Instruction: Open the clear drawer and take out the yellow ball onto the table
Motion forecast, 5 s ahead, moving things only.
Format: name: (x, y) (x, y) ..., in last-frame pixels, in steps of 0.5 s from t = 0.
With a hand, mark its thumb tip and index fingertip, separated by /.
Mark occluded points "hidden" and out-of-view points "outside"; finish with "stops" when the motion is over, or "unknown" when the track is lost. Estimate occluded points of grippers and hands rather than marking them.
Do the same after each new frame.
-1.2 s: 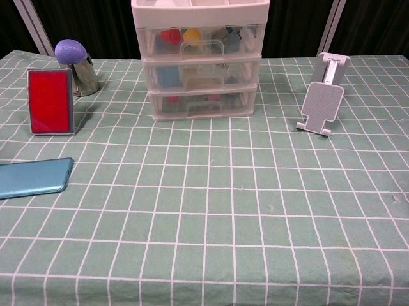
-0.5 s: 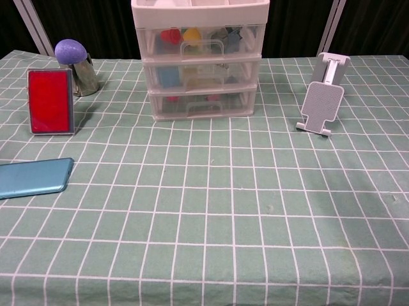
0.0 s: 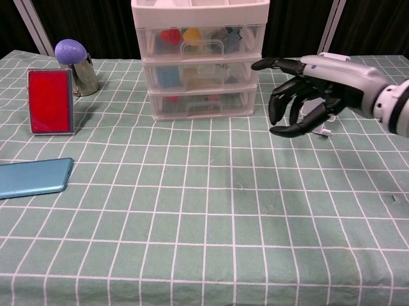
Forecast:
yellow ball-shaped toy duck: (192, 37) (191, 37) (190, 36) (187, 36) (187, 42) (187, 46) (187, 46) (186, 53) (186, 62) (186, 74) (186, 74)
clear plastic drawer: (201, 39) (201, 39) (198, 38) (193, 38) (194, 42) (195, 45) (195, 45) (195, 49) (196, 55) (199, 63) (199, 63)
small red cup: (171, 36) (171, 36) (169, 35) (167, 34) (167, 39) (166, 43) (166, 43) (165, 48) (162, 56) (162, 64) (162, 64)
green binder clip: hidden hidden hidden hidden hidden (187, 34) (187, 34) (187, 39) (187, 45) (186, 50) (186, 50)
black and silver cylinder: (235, 28) (235, 28) (233, 27) (231, 26) (233, 28) (235, 30) (235, 30) (236, 34) (238, 40) (240, 45) (240, 45)
small gray block: (219, 39) (219, 39) (217, 38) (212, 40) (213, 47) (213, 51) (213, 51) (216, 58) (220, 67) (225, 76) (224, 76)
five-fingered robot hand: (271, 130)/(252, 67) (206, 101)/(204, 58) (181, 89)/(181, 51) (175, 86)/(175, 53) (189, 97)/(181, 60) (216, 95)/(201, 45) (239, 77)/(220, 26) (251, 86)/(230, 44) (265, 94)/(239, 57) (282, 88)/(253, 48) (273, 41)/(254, 3)

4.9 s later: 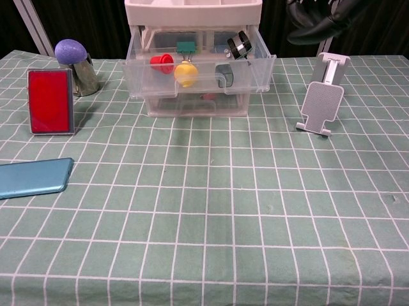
yellow ball-shaped toy duck: (186, 74) (185, 74) (184, 74) (184, 73) (182, 69) (178, 66) (174, 59) (185, 42) (220, 82) (234, 171) (247, 181)
five-fingered robot hand: (289, 39)/(272, 0) (208, 51)/(181, 13) (190, 59)/(170, 32) (188, 68)/(169, 44) (190, 72)/(172, 52) (190, 72)/(174, 55) (186, 67)/(172, 48) (195, 55)/(180, 29) (232, 94)/(211, 65) (247, 174)/(212, 144) (336, 142)/(291, 67)

